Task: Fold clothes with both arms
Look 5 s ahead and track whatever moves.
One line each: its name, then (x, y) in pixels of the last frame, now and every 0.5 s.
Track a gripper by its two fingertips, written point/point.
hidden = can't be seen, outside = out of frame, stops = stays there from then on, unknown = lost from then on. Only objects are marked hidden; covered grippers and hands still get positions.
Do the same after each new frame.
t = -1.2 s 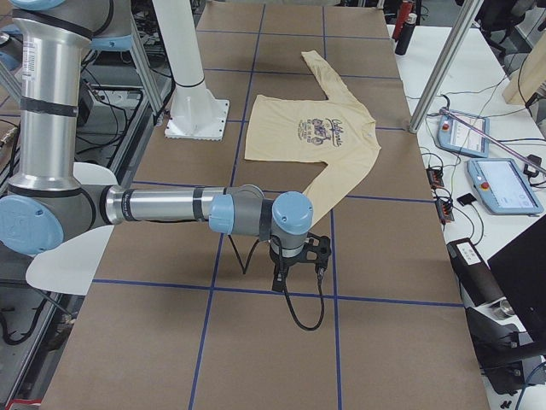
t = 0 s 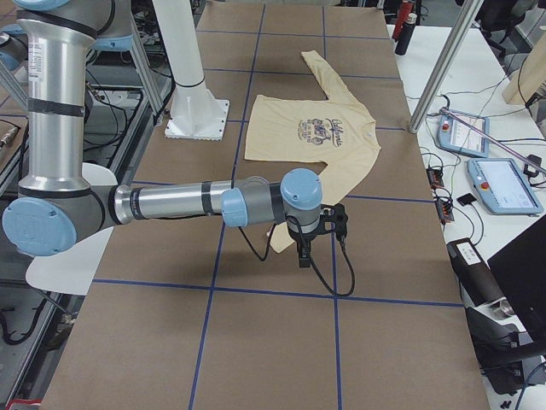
robot's right gripper: (302, 234)/(303, 263) (304, 224)/(309, 251) (293, 221)/(296, 245) (286, 215)/(285, 237) (279, 219)/(277, 241) (276, 224)/(274, 246) (274, 227)/(272, 246) (273, 231)/(271, 245) (270, 229)/(269, 245) (270, 230)/(269, 244) (270, 236)/(270, 238)

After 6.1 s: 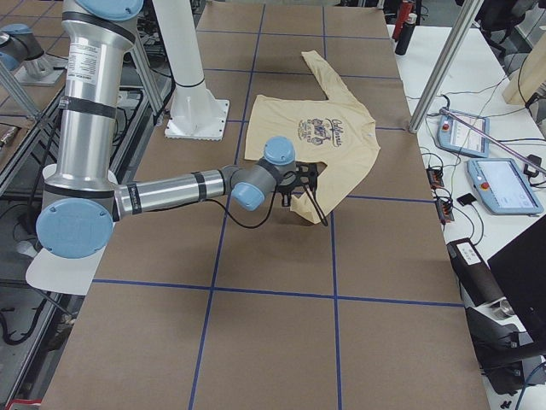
pale yellow long-sleeve shirt: (318, 138) (317, 133) (316, 128) stops
robot's left gripper: outside outside outside outside outside outside outside outside outside/(324, 2) (325, 18)/(324, 25) (315, 41)/(317, 49)
robot's right gripper: (293, 190)/(293, 191) (309, 149)/(310, 150) (332, 95)/(332, 95) (337, 86)/(337, 87) (334, 97)/(334, 98) (328, 97)/(328, 98) (321, 92)/(321, 93) (317, 85)/(322, 94) (316, 81)/(323, 96) (320, 85)/(325, 99) (314, 99)/(319, 115)

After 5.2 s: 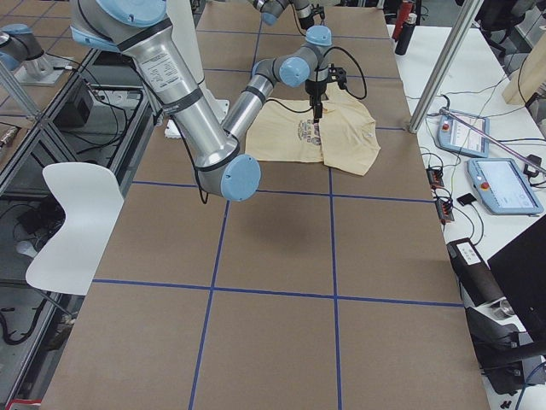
robot's left gripper: (313, 42)/(314, 50) (311, 43)/(313, 52) (308, 48)/(309, 56) (307, 50)/(308, 57) (307, 53)/(308, 57) (306, 51)/(306, 55) (304, 50)/(304, 54) (304, 51)/(304, 55) stops

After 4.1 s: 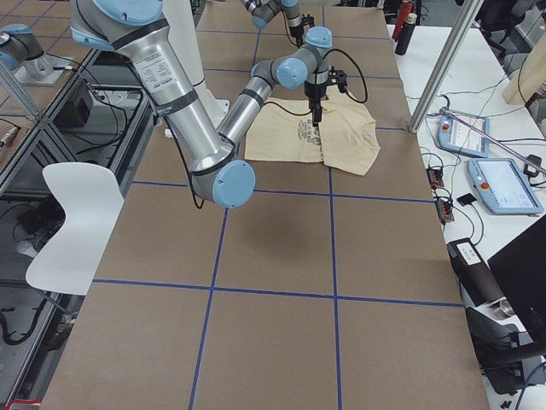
robot's left gripper: (302, 52)/(302, 57) (302, 54)/(302, 56) (302, 54)/(302, 55) (304, 48)/(304, 48) (319, 38)/(319, 38) (336, 37)/(336, 37) (339, 77)/(339, 77) (337, 93)/(337, 93) (329, 110)/(329, 110) (328, 110)/(329, 110) (321, 107)/(323, 104)
robot's right gripper: (311, 110)/(315, 126) (311, 110)/(315, 126) (312, 110)/(315, 126) (306, 119)/(309, 136) (298, 137)/(299, 154) (286, 153)/(286, 171) (283, 158)/(283, 176) (285, 160)/(285, 177) (288, 162)/(287, 179) (290, 162)/(290, 179) (292, 161)/(293, 178)

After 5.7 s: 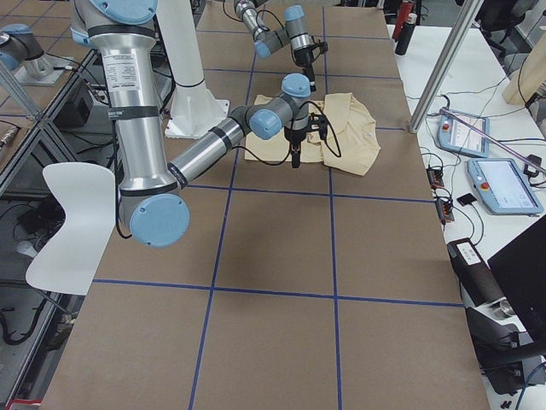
robot's left gripper: (309, 88)/(311, 88) (297, 70)/(299, 71) (296, 68)/(297, 69) (295, 68)/(297, 69) (296, 68)/(298, 68) (296, 67)/(298, 68) (296, 67)/(298, 68) (296, 67)/(298, 68) (295, 68)/(297, 69) (285, 75)/(287, 80) (263, 87)/(266, 94)
robot's right gripper: (294, 145)/(294, 164) (277, 135)/(276, 154) (261, 140)/(259, 158) (250, 147)/(249, 163) (247, 147)/(246, 162) (246, 150)/(246, 162) (246, 152)/(245, 163) (245, 157)/(245, 159) (246, 154)/(246, 154) (249, 148)/(249, 149) (254, 141)/(254, 141)

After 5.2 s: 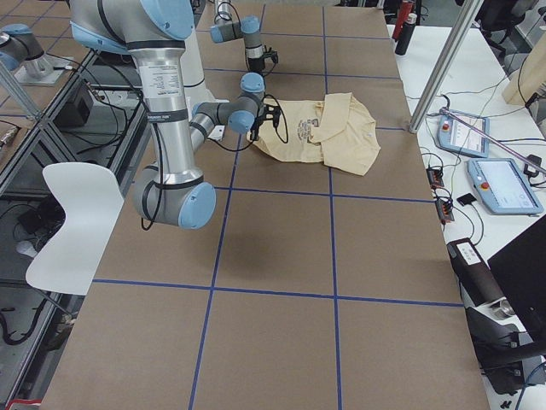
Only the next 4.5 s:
pale yellow long-sleeve shirt: (317, 132) (317, 132) (318, 132) (318, 132) (317, 132) (315, 130) (303, 128) (303, 127) (312, 128) (320, 128)
robot's left gripper: (260, 91)/(263, 98) (260, 95)/(262, 102) (260, 96)/(262, 102) (260, 97)/(262, 101) (261, 99)/(261, 99) (258, 90)/(258, 90) (244, 84)/(244, 84) (239, 80)/(239, 80) (262, 64)/(262, 64) (298, 54)/(298, 54)
robot's right gripper: (256, 139)/(256, 139) (257, 139)/(257, 139) (258, 139)/(258, 139) (258, 139)/(258, 139) (259, 139)/(259, 139) (256, 138)/(256, 138) (236, 137)/(236, 137) (233, 138)/(233, 138) (275, 137)/(275, 137) (316, 130)/(316, 130)

